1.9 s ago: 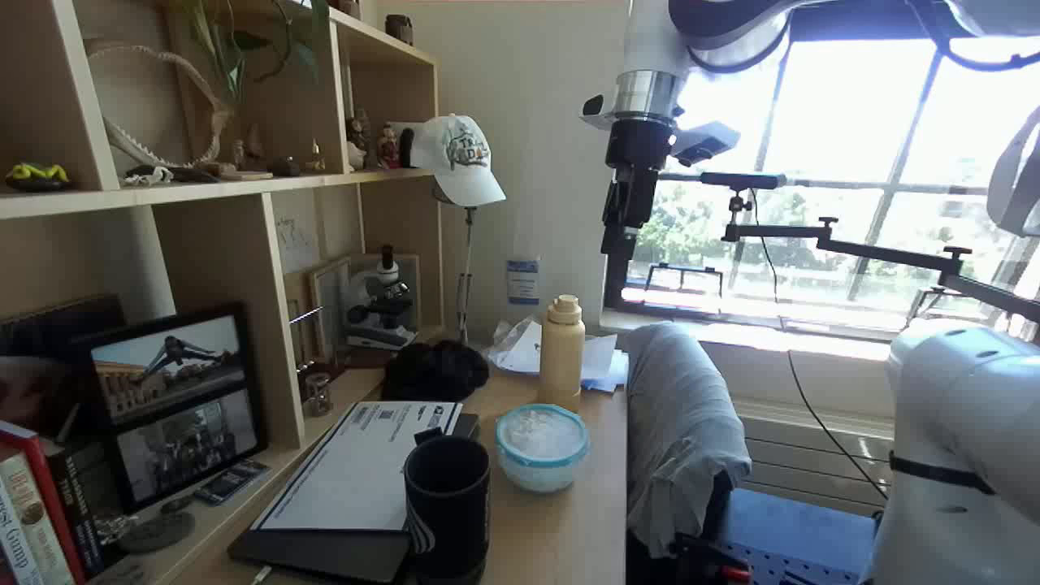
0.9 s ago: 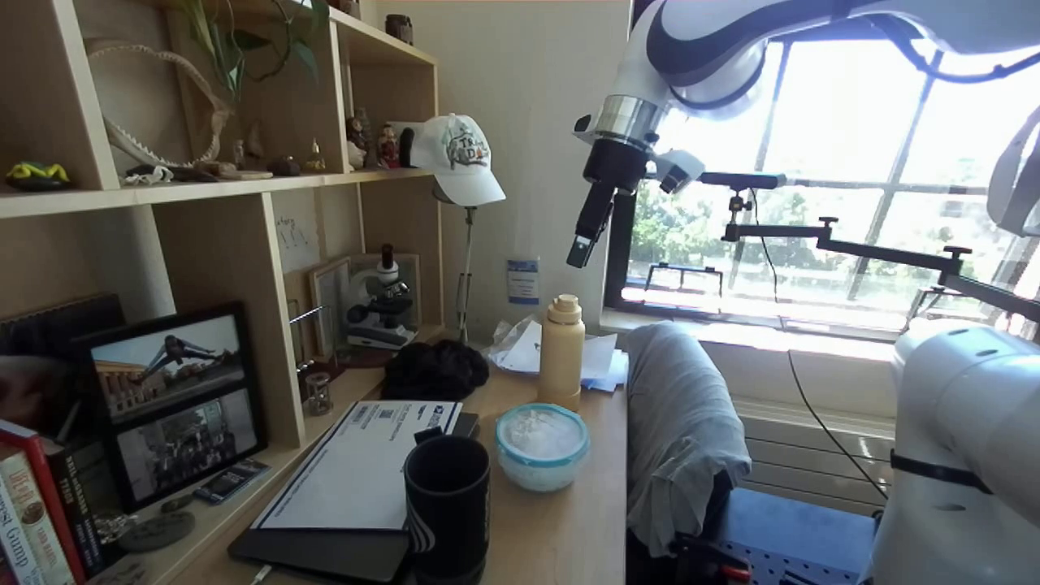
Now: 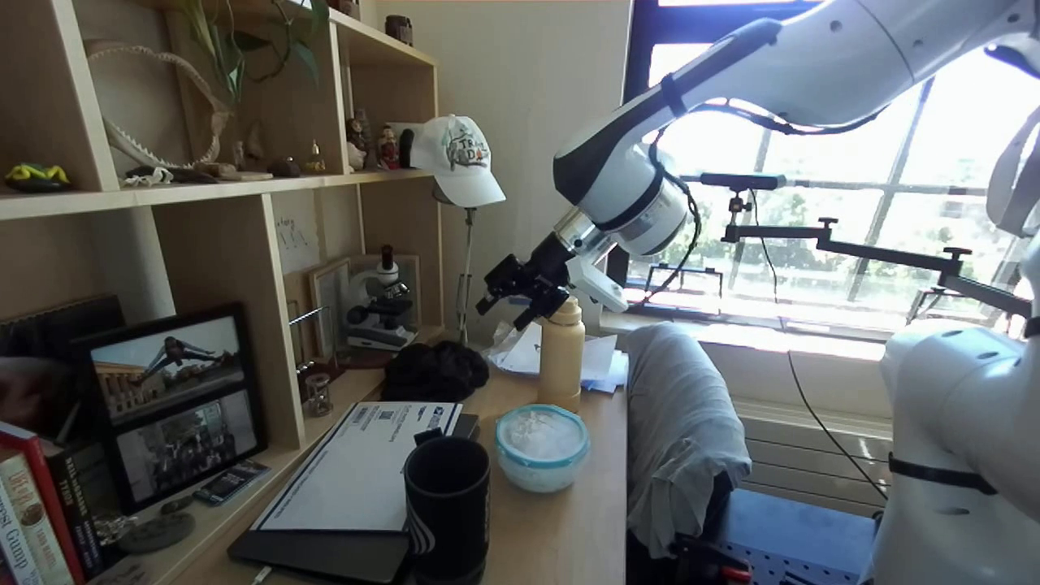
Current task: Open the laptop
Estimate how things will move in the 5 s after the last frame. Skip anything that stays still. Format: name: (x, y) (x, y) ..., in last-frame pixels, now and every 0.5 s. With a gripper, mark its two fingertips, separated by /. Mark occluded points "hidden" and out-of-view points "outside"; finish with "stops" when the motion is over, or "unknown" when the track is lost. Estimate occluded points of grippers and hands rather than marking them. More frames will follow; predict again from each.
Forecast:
round container with blue-rimmed lid: (541, 447) (541, 447) (541, 447) (541, 447) (541, 447) (544, 447) (547, 447) (550, 447) (554, 446) (559, 445) (562, 444)
gripper: (516, 326)/(482, 312) (497, 353)/(461, 335) (499, 368)/(464, 352) (499, 369)/(463, 353) (487, 390)/(451, 369) (466, 418)/(431, 391) (454, 443)/(419, 413) (459, 456)/(424, 425) (462, 462)/(427, 430) (467, 472)/(432, 440) (467, 444)/(435, 412)

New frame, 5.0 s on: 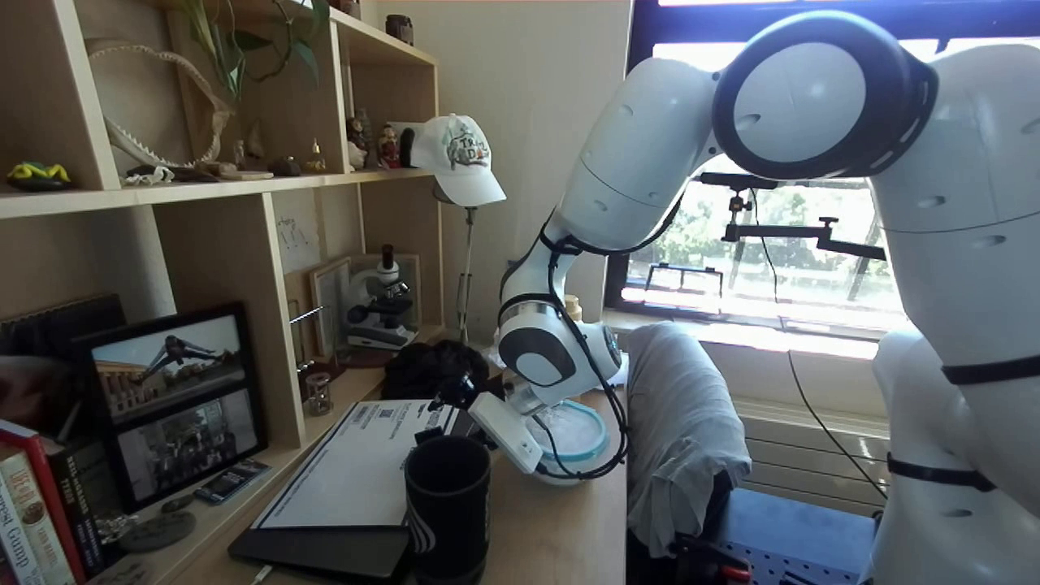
dark gray laptop: (359, 487) (359, 486) (357, 484) (354, 483) (343, 484) (331, 483) (323, 476) (317, 469) (310, 465) stops
white printed envelope: (364, 462) (362, 460) (358, 457) (353, 454) (337, 448) (313, 454) hidden hidden hidden hidden hidden
gripper: (467, 444)/(435, 412) (468, 438)/(436, 408) (456, 423)/(426, 392) (453, 420)/(422, 390) (423, 411)/(390, 383) (391, 398)/(355, 372) (363, 374)/(326, 348) (339, 359)/(301, 333) (320, 352)/(281, 327) (317, 352)/(278, 326) (309, 357)/(263, 332)

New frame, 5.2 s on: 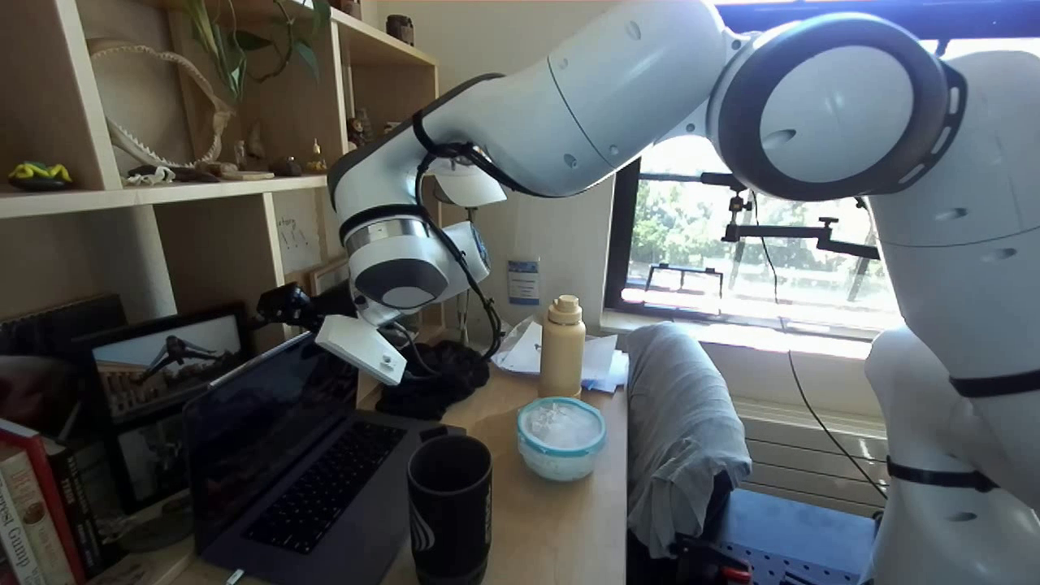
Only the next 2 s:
gripper: (305, 355)/(256, 331) (321, 357)/(267, 336) (351, 380)/(294, 364) (392, 390)/(335, 376) (421, 387)/(361, 372)

